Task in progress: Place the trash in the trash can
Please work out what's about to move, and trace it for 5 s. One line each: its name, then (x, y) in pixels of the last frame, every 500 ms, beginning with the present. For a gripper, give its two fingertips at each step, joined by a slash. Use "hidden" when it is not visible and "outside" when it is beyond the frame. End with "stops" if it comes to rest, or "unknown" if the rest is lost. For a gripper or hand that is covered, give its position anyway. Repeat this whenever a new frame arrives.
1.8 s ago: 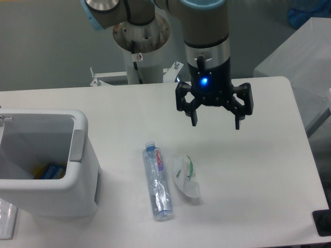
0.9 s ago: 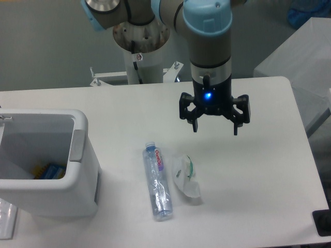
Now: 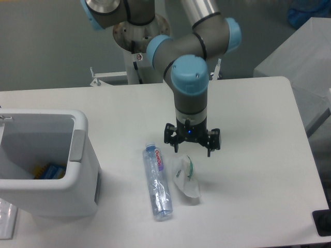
white and green plastic wrapper: (186, 178) (186, 178) (186, 182) (189, 187) (183, 186) (132, 169) (56, 152) (36, 157) (45, 165) stops
gripper: (208, 154)/(179, 150) (202, 164)/(174, 159) (190, 167)/(186, 166) (189, 167)/(189, 167) (189, 169)/(189, 169) (143, 137)/(143, 137) (55, 118)/(55, 118) (23, 120)/(18, 118) (40, 123)/(4, 108) (136, 139)/(97, 133) (186, 167)/(154, 173)

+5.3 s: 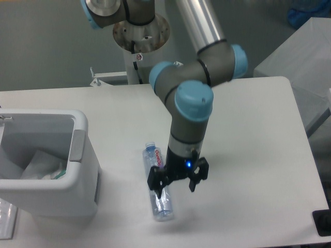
clear plastic water bottle: (158, 182) (158, 182) (158, 182) (158, 182) (158, 182) (159, 181) (167, 182) (174, 178) (145, 158) (79, 145) (34, 154)
gripper: (192, 188)/(161, 194) (184, 202)/(154, 206) (179, 206)/(150, 208) (176, 207)/(147, 209) (172, 209)/(151, 210) (171, 209)/(152, 210) (189, 210)/(168, 213) (206, 206)/(178, 211) (170, 178)/(134, 181) (92, 162)/(53, 160) (38, 183)/outside

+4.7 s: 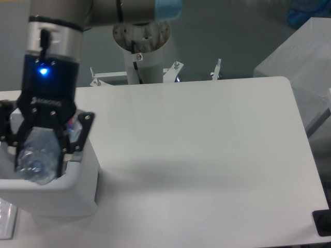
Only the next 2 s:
clear plastic water bottle: (49, 147) (22, 159) (24, 165) (48, 175) (48, 175)
gripper: (60, 171)/(21, 167) (28, 186)/outside (26, 186)/outside (36, 177)/outside (126, 181)/(80, 177)

